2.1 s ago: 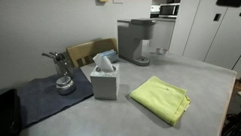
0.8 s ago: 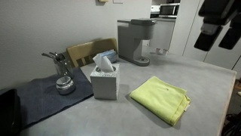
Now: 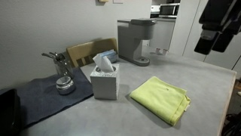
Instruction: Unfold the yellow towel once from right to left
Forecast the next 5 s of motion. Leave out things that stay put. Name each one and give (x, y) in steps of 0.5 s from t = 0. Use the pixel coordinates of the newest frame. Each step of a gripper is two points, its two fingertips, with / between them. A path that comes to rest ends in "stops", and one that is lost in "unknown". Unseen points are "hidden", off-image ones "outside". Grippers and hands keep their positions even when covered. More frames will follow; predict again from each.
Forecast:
gripper: (215, 50)/(201, 51) (196, 59)/(182, 63) (182, 77)/(170, 85) (182, 79)/(170, 88) (173, 81)/(160, 89) (167, 83)/(155, 91) (168, 78)/(157, 85) (171, 84)/(161, 93) (173, 89)/(163, 96) (172, 87)/(162, 95) (175, 84)/(165, 90)

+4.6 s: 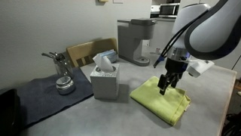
yellow towel: (162, 99) (162, 99) (162, 99) (161, 99) (164, 96) (166, 94) stops
gripper: (172, 87)/(162, 94) (175, 84)/(165, 89) (171, 88)/(160, 89) (168, 90)/(157, 90) (171, 87)/(160, 88) (173, 85)/(162, 87) (172, 83)/(161, 85) (173, 84)/(162, 86) (175, 83)/(163, 86) stops

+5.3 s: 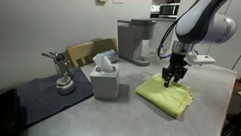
yellow towel: (166, 94) (166, 94) (164, 95) (163, 95) (161, 96) (161, 97) (160, 99) (160, 102) (158, 104) (155, 105) (153, 107)
gripper: (174, 85)/(166, 87) (170, 86)/(169, 87) (167, 86)/(166, 86) (161, 82)/(160, 82) (155, 82)/(154, 82) (145, 87)/(144, 86) (146, 95)/(146, 95) (150, 100)/(149, 99) (146, 102)/(145, 101) (139, 106)/(138, 106) (134, 111)/(134, 111)

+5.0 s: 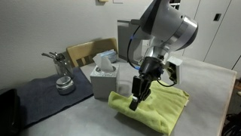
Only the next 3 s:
yellow towel: (153, 107) (150, 110) (147, 113) stops
gripper: (134, 111)/(134, 111) (134, 114)/(131, 113) (137, 113)/(129, 109) (142, 101)/(132, 99) (152, 90)/(141, 91) (164, 85)/(151, 87) (171, 80)/(158, 82)

